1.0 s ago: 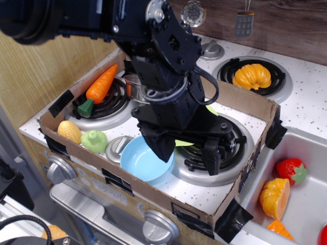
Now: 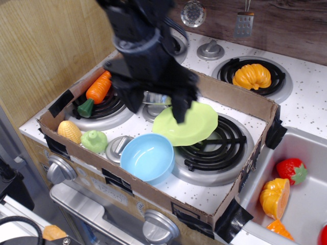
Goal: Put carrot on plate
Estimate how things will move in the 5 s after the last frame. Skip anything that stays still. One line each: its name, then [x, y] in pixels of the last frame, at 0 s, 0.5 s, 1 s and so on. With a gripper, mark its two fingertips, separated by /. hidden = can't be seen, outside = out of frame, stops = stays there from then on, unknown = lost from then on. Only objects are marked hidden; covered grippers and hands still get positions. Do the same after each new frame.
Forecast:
orange toy carrot: [100, 89] [100, 89] [100, 89] [100, 89] [100, 89] [100, 89] [105, 81] [117, 61] [130, 32] [164, 67] [185, 96]
black robot gripper: [134, 112]/[180, 122] [107, 84]/[145, 93] [85, 80]/[117, 87] [72, 95]/[103, 103] [70, 104]/[100, 110] [73, 110]/[102, 115] [83, 106]/[100, 108] [94, 82]/[104, 85] [104, 52]/[118, 56] [137, 91]/[154, 95] [152, 120]/[164, 126]

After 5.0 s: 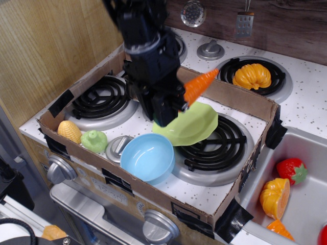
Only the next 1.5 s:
orange toy carrot: [185, 96] [188, 113] [195, 107] [192, 110]
light blue bowl: [147, 159] [147, 157] [145, 150] [145, 157]
black robot gripper: [152, 120]/[164, 126] [151, 134]/[160, 142] [157, 126]/[166, 133] [159, 120]/[171, 131]

